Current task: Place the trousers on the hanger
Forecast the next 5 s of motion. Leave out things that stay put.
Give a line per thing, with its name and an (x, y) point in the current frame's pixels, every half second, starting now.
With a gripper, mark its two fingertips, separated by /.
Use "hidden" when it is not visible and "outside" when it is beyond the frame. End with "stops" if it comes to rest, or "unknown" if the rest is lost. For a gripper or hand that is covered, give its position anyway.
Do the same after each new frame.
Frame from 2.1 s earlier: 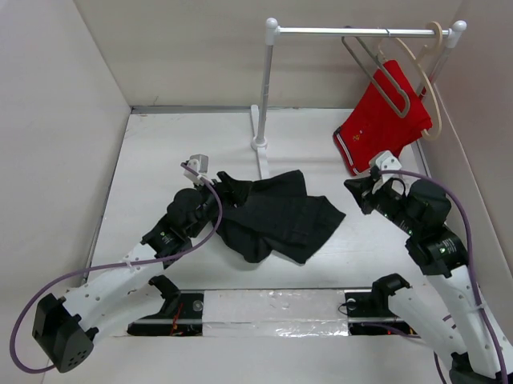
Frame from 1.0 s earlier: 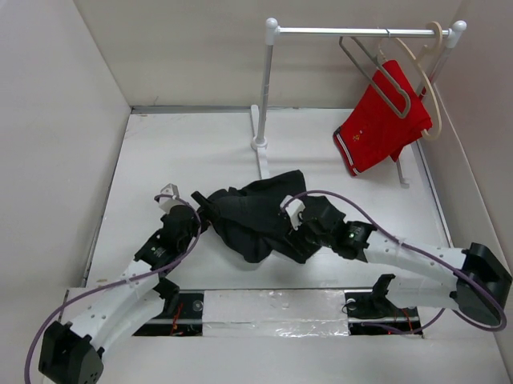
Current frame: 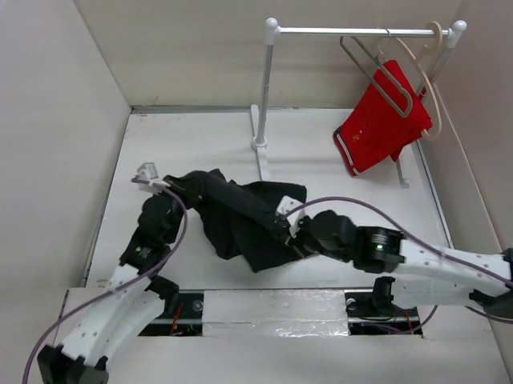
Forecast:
black trousers: (250, 220) (265, 243) (284, 227) (278, 227) (278, 226) (278, 225) (280, 226) (273, 219) stops
robot's left gripper: (197, 175)/(197, 175) (183, 141)/(199, 134) (231, 168)/(251, 163) (174, 208)/(189, 192) (181, 204)/(189, 192) (194, 167)/(194, 167) (199, 155)/(199, 155) (182, 122)/(203, 115) (211, 168)/(217, 166) (220, 179)/(225, 177) (215, 179)/(215, 179)
robot's right gripper: (281, 233)/(281, 232) (331, 194)/(332, 194) (370, 180)/(390, 180) (304, 200)/(305, 198) (297, 219)/(308, 208) (310, 224)/(324, 217) (309, 217)/(322, 210) (310, 216)/(311, 216) (310, 215)/(310, 215) (311, 215)/(312, 214) (310, 216)/(315, 213)

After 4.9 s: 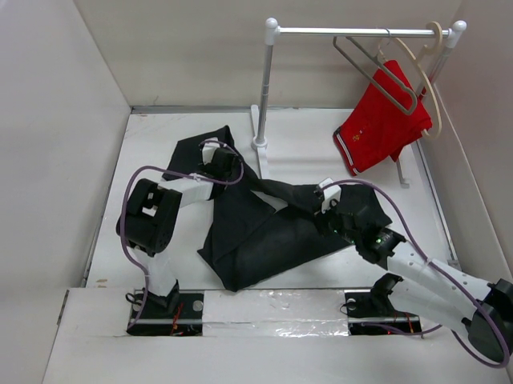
black trousers: (273, 218) (274, 219) (269, 217) (270, 217) (270, 217) (270, 217) (270, 217) (288, 223) (305, 237) (309, 228) (309, 218)
robot's left gripper: (216, 179)/(217, 178) (189, 150)/(189, 150) (145, 130)/(145, 130) (142, 117)/(142, 117) (149, 129)/(149, 129) (153, 133)/(153, 133) (151, 131)/(151, 131) (143, 129)/(143, 129) (122, 134)/(122, 134) (136, 140)/(136, 140) (147, 129)/(160, 120)
robot's right gripper: (310, 216)/(314, 213) (313, 213)/(316, 211) (325, 208)/(329, 206) (346, 203)/(365, 204) (363, 209)/(375, 213) (358, 209)/(372, 212) (353, 215)/(361, 217) (377, 200)/(378, 200) (403, 198)/(404, 198) (402, 188)/(403, 188) (396, 171)/(414, 183)

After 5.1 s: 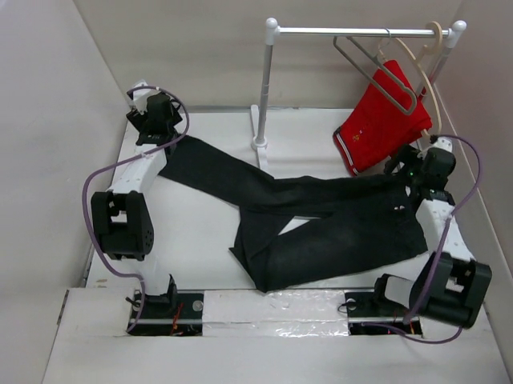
robot's left gripper: (149, 124)/(166, 113) (239, 169)/(239, 169) (236, 220)/(246, 219) (246, 217)/(246, 217) (238, 223)/(238, 223) (219, 226)/(231, 223) (234, 205)/(241, 205) (265, 210)/(279, 217) (261, 216)/(261, 216) (209, 216)/(219, 212) (217, 210)/(233, 207)
robot's right gripper: (386, 162)/(408, 172) (292, 199)/(292, 199) (268, 206)/(275, 200) (262, 204)/(270, 197) (274, 191)/(278, 189) (270, 191)/(281, 183) (304, 177)/(304, 177) (333, 186)/(336, 185) (340, 187)/(343, 186) (320, 199)/(322, 198) (320, 200)/(320, 200)

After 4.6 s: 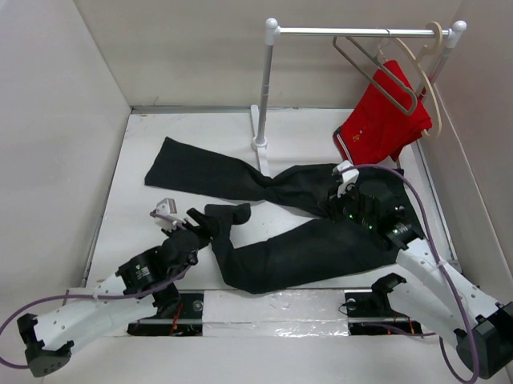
black trousers: (307, 216) (307, 216) (307, 216) (307, 215) (307, 214) (307, 213) (307, 213) (307, 212) (298, 209) stops
robot's left gripper: (203, 224)/(216, 217) (237, 202)/(251, 203) (264, 211)/(276, 218) (265, 214)/(265, 214) (237, 192)/(237, 192) (181, 188)/(181, 188) (190, 190)/(190, 190) (182, 187)/(182, 187) (133, 166)/(133, 166) (124, 181)/(124, 181) (170, 166)/(170, 166)
robot's right gripper: (318, 201)/(321, 199) (322, 199)/(322, 199) (337, 193)/(345, 190) (343, 195)/(343, 195) (370, 186)/(390, 191) (423, 210)/(427, 214) (431, 239)/(439, 253) (421, 245)/(421, 245) (446, 224)/(446, 224) (450, 221)/(450, 221) (438, 203)/(438, 203)

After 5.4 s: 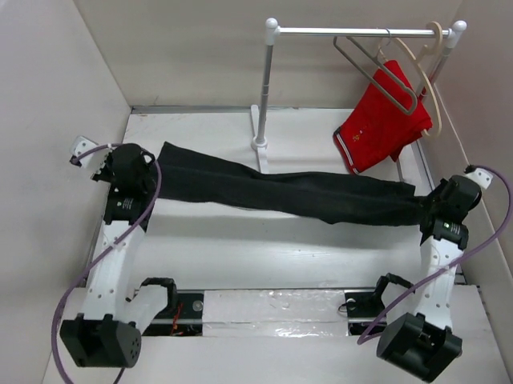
black trousers: (282, 191) (285, 194) (285, 189) (285, 189) (285, 189) (285, 189) (285, 191) (281, 199) (276, 202) (269, 201) (268, 201)
robot's left gripper: (110, 157)/(110, 157) (127, 153)/(127, 153) (139, 143)/(139, 143) (138, 131)/(153, 120) (165, 155)/(165, 155) (166, 186)/(177, 174) (173, 180)/(173, 180) (164, 190)/(164, 189) (181, 153)/(181, 153) (257, 188)/(257, 188) (264, 205)/(264, 205)
robot's right gripper: (436, 197)/(436, 197) (431, 185)/(431, 185) (416, 175)/(416, 175) (403, 162)/(422, 173) (396, 192)/(396, 192) (390, 207)/(402, 217) (395, 210)/(396, 211) (397, 223)/(403, 230) (403, 221)/(418, 239) (401, 216)/(401, 216) (402, 192)/(403, 192)

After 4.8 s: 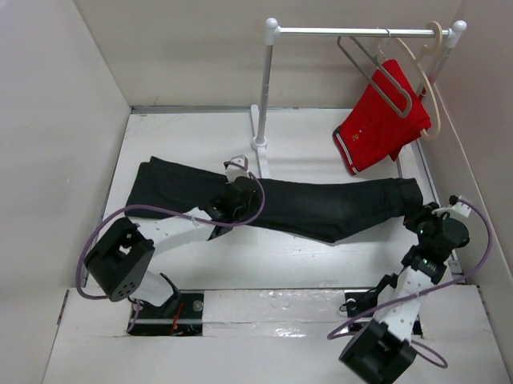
black trousers: (271, 201) (265, 201) (271, 195) (271, 201) (258, 203) (237, 199) (230, 207) (226, 209) (227, 208) (232, 208) (236, 207)
robot's left gripper: (257, 192)/(257, 192) (273, 219)/(273, 219) (287, 222)/(287, 222) (318, 244)/(318, 244) (263, 212)/(275, 214) (189, 195)/(197, 192) (186, 196)/(196, 191) (195, 185)/(205, 178) (192, 201)/(200, 192) (179, 206)/(185, 197) (246, 195)/(246, 195)
robot's right gripper: (408, 203)/(409, 203) (377, 179)/(378, 179) (378, 151)/(379, 151) (352, 144)/(353, 144) (291, 144)/(292, 143) (204, 148)/(205, 147) (212, 196)/(220, 186) (277, 211)/(287, 202) (290, 234)/(300, 229) (303, 219)/(313, 215) (302, 189)/(302, 189)

